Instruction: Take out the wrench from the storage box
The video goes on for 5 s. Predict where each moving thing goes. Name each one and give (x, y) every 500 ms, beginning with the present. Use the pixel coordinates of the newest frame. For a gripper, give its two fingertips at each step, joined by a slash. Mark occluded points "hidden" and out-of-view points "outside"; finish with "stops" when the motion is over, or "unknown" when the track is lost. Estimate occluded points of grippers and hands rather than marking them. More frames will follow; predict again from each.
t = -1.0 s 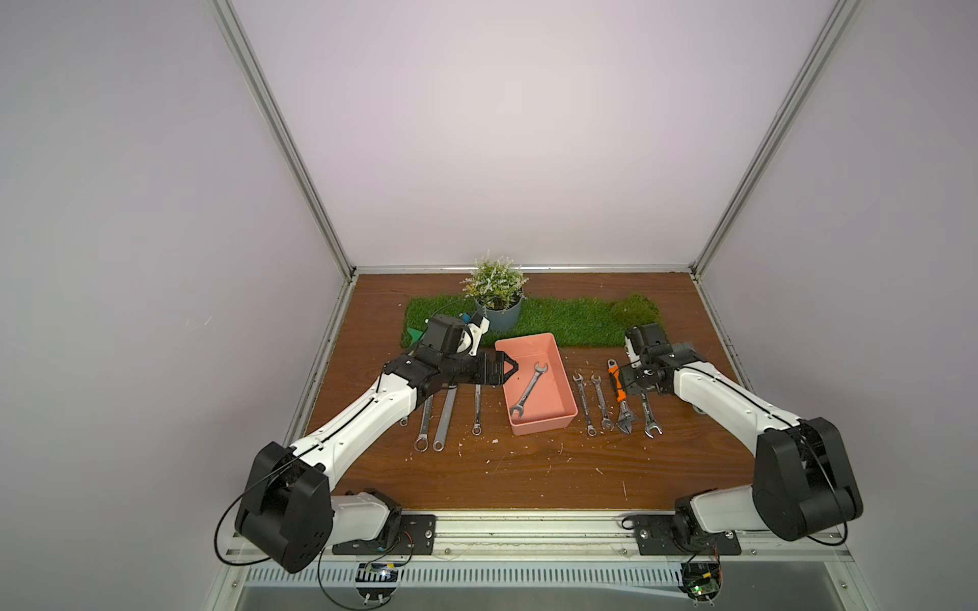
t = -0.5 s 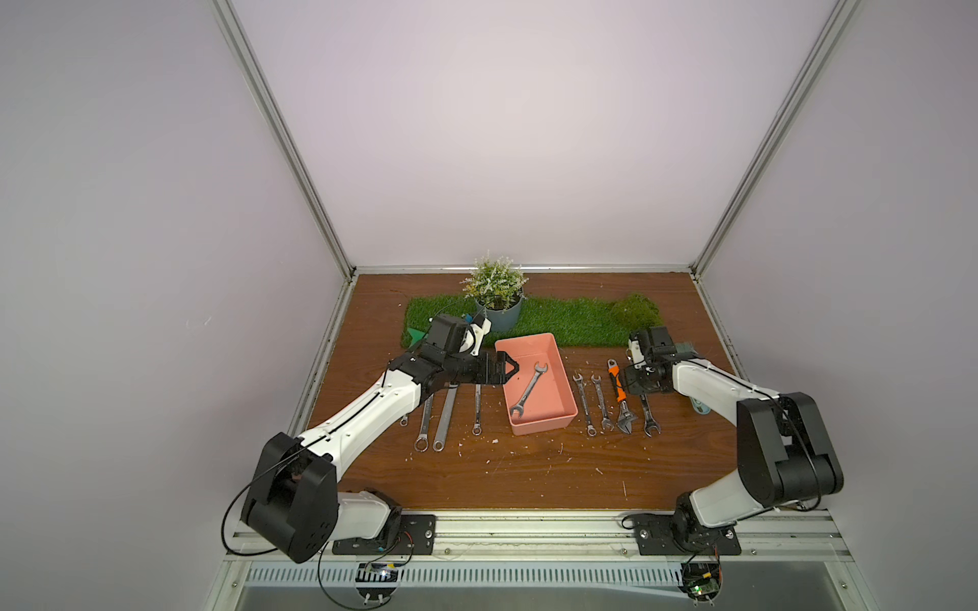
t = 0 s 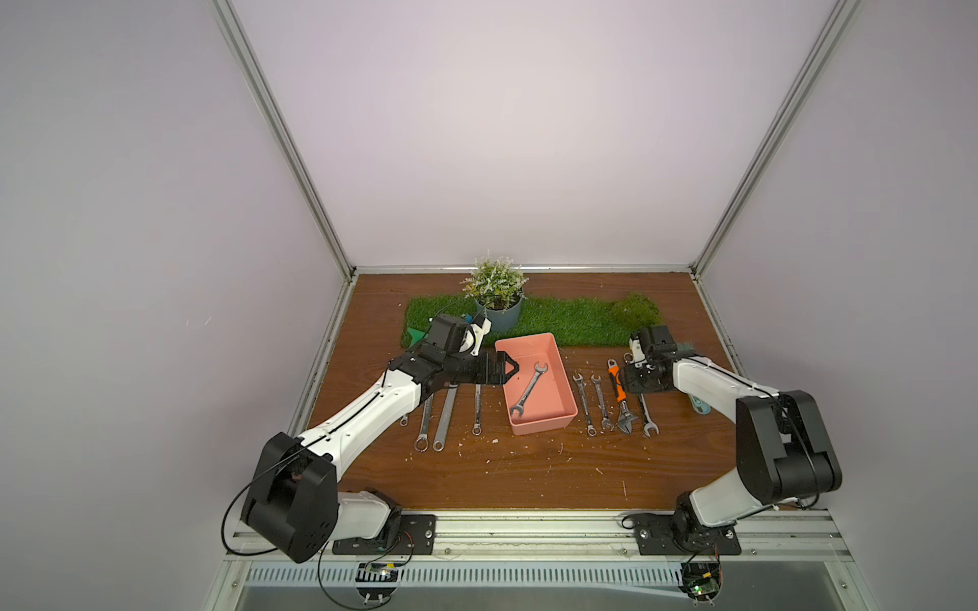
robot's left gripper: (489, 368)/(519, 368) (479, 368)/(510, 369) stops
robot's right gripper: (628, 381)/(642, 380) (556, 359)/(569, 359) (524, 377)/(538, 379) (524, 381)/(537, 384) (524, 381)/(529, 382) (529, 377)/(529, 377) (521, 381)/(534, 382) (519, 389)/(532, 389) (525, 393)/(530, 393) (526, 385)/(530, 385) (531, 380)/(536, 380)

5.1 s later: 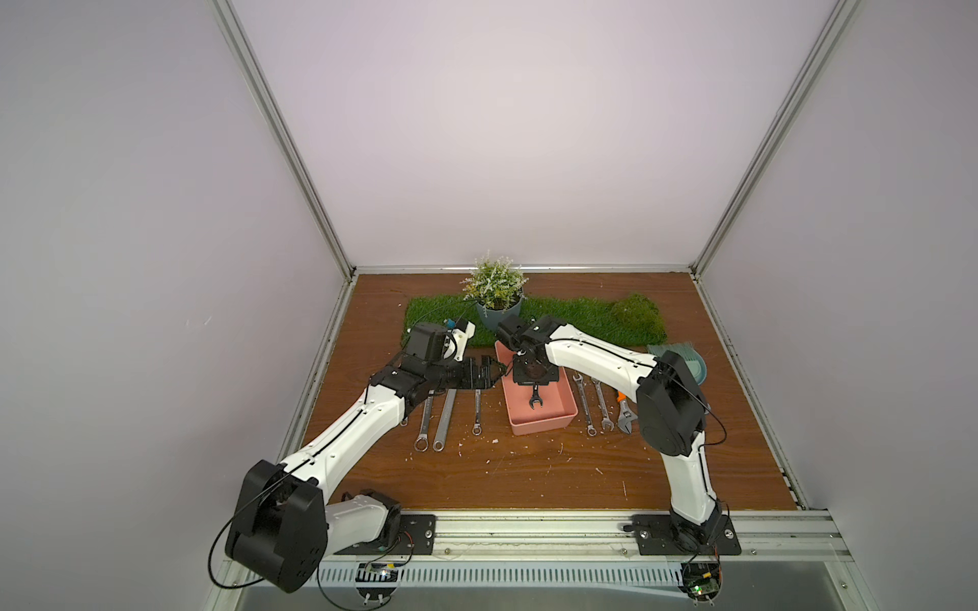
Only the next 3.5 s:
short silver wrench: (533, 376) (561, 368) (623, 380) (645, 381) stops
robot's left gripper: (477, 370)/(506, 370) (489, 367)/(519, 369) (505, 367)/(535, 370) (509, 364)/(539, 366) (508, 364)/(538, 368) (505, 364)/(535, 368) (441, 349)/(473, 346) (377, 355)/(414, 348)
robot's right gripper: (532, 377)/(537, 377) (562, 367)/(567, 367) (630, 384)/(635, 383) (646, 382)/(651, 381) (648, 382)/(653, 382) (646, 385)/(654, 384) (648, 346)/(672, 344) (650, 351)/(692, 354)

